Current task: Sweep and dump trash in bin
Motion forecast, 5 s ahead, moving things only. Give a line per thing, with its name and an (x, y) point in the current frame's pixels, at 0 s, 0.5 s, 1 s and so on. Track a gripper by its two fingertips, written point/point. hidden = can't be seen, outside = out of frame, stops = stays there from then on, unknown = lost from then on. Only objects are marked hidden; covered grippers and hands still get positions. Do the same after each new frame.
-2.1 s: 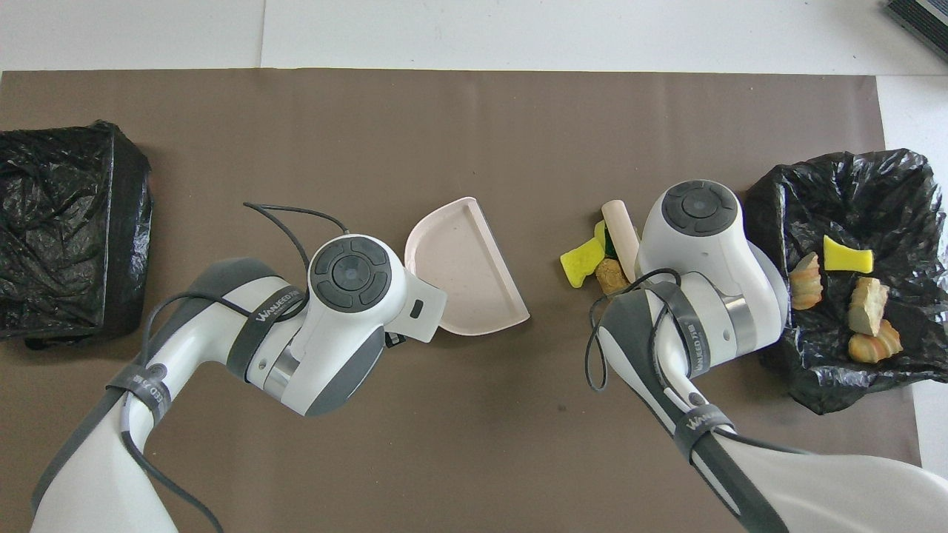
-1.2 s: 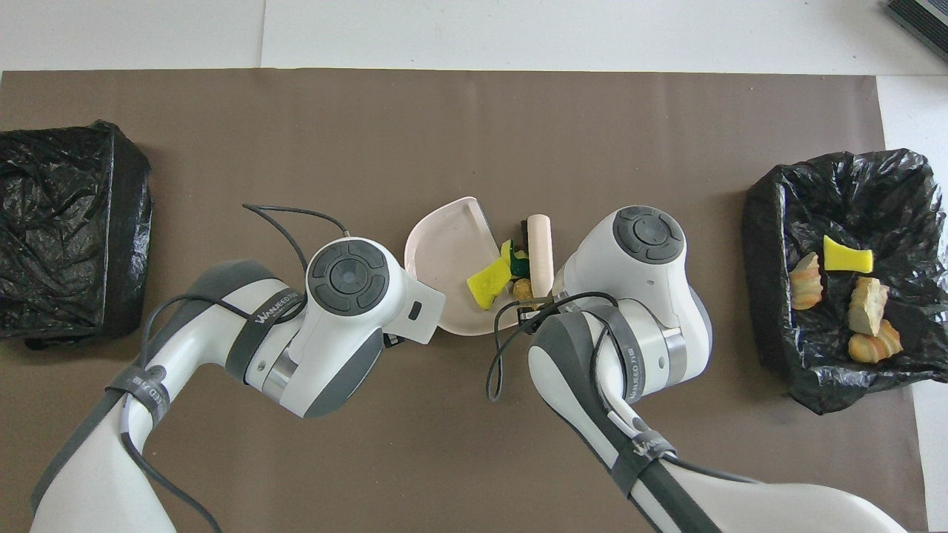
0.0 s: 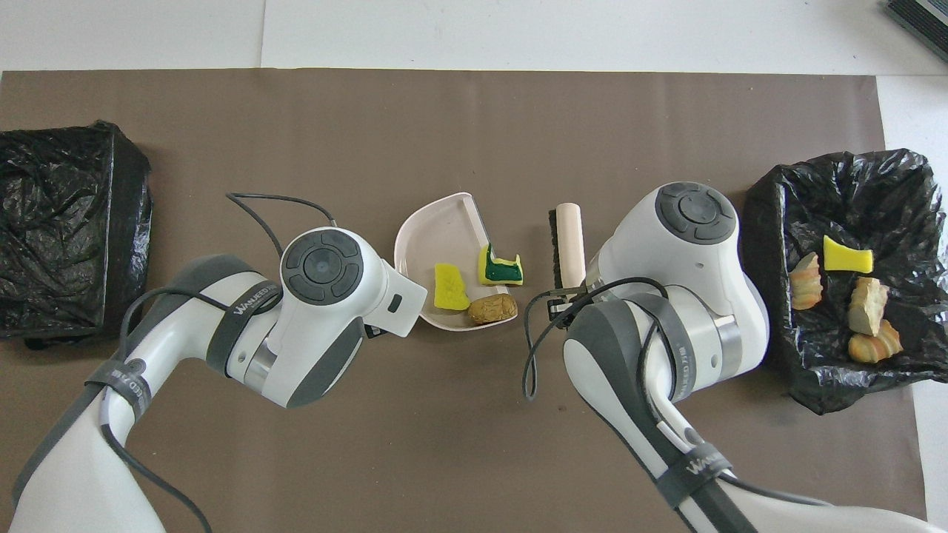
beige dustpan: (437, 268) (433, 266) (429, 264) (394, 246) (289, 225) (133, 225) (3, 225) hidden hidden hidden hidden
beige hand brush: (575, 293) (531, 312) (500, 324) (525, 341) (524, 378) (509, 414) (496, 445) stops
yellow sponge piece: (450, 287) (434, 279) (417, 270) (380, 251) (276, 230) (126, 232) (0, 234) hidden hidden (0, 256) (13, 240)
yellow and green sponge piece: (499, 266) (476, 266) (453, 266) (422, 250) (315, 233) (149, 241) (9, 246) (3, 241) (9, 244) (21, 226) (16, 225)
brown potato: (492, 308) (470, 308) (444, 307) (408, 292) (300, 274) (137, 278) (1, 279) (2, 271) (10, 273) (30, 262) (35, 260)
robot's left gripper: (371, 301)/(365, 283) (366, 299)/(360, 280) (365, 298)/(359, 280) (339, 282)/(333, 264) (185, 240)/(181, 219) outside outside outside outside outside outside
robot's right gripper: (584, 327)/(569, 328) (527, 350)/(512, 350) (507, 360)/(492, 360) (547, 374)/(531, 374) (527, 445)/(510, 445) (496, 482)/(480, 482) (502, 486)/(487, 486) (506, 490)/(489, 490) (522, 460)/(470, 458) (562, 409)/(498, 402) (675, 342)/(609, 340)

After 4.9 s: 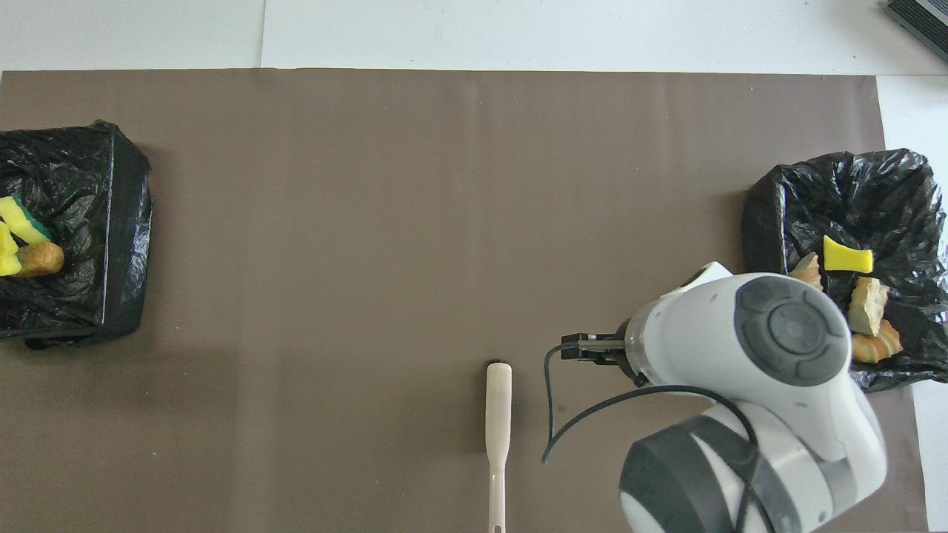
beige dustpan: hidden hidden (25, 217) (168, 182) (319, 166) (418, 180) (477, 203) (500, 216) stops
yellow sponge piece: (4, 250) (33, 218) hidden hidden (33, 218) (33, 218) (33, 218) (33, 218) (33, 218) hidden hidden
yellow and green sponge piece: (22, 221) (3, 234) hidden hidden (3, 234) (3, 234) (3, 234) (3, 234) (3, 234) hidden hidden
robot's left gripper: outside outside outside (112, 242)/(91, 228) (308, 225)/(287, 220) (424, 249)/(404, 248) (490, 266)/(471, 266) (511, 276)/(488, 276) (496, 243)/(440, 242) (336, 226)/(270, 215) (214, 234)/(130, 223)
robot's right gripper: (643, 356)/(576, 352) (768, 312)/(704, 314) (862, 268)/(796, 273) (916, 213)/(839, 219) (940, 245)/(857, 248) (938, 240)/(850, 253) (942, 241)/(855, 252) (942, 240)/(856, 251) outside/(868, 250) stops

